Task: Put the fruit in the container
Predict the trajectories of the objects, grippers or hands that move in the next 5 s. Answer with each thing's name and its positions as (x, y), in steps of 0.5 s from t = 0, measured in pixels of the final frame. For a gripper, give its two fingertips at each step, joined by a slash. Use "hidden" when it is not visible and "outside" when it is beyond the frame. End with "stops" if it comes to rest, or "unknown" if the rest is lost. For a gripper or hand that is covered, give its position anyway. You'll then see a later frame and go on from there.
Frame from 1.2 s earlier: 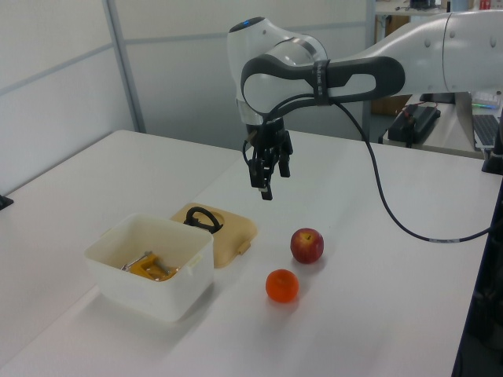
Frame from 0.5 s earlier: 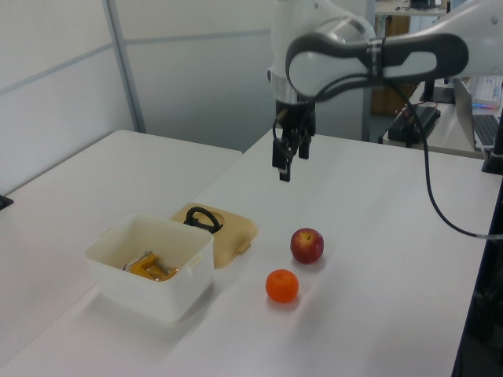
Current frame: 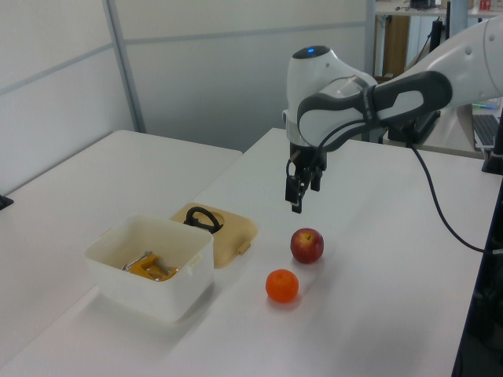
red apple: (307, 245) (307, 245) (307, 244) (292, 229) (243, 207) (200, 216) (177, 249) (163, 282) stops
gripper: (315, 190)/(298, 211) (313, 218)/(296, 239) (315, 231)/(301, 252) (310, 226)/(297, 245) (260, 193)/(241, 206) (206, 211)/(183, 224) (201, 204)/(174, 218) (252, 219)/(231, 241) (285, 245)/(270, 271) (293, 260)/(280, 288) (296, 273)/(287, 296)

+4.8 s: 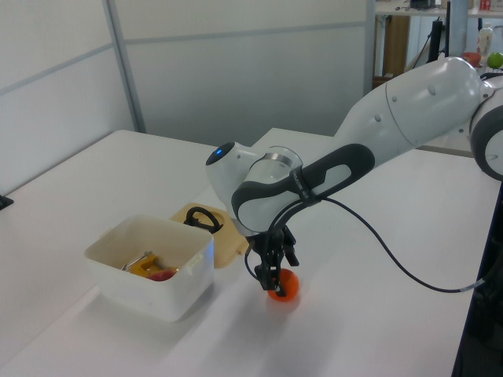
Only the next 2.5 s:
orange fruit: (282, 285) (274, 272) (237, 235) (185, 215) (188, 266) (188, 266)
gripper: (295, 267)/(283, 295) (290, 268)/(283, 291) (251, 228)/(240, 247) (201, 214)/(184, 231) (206, 217)/(183, 238) (272, 202)/(256, 225)

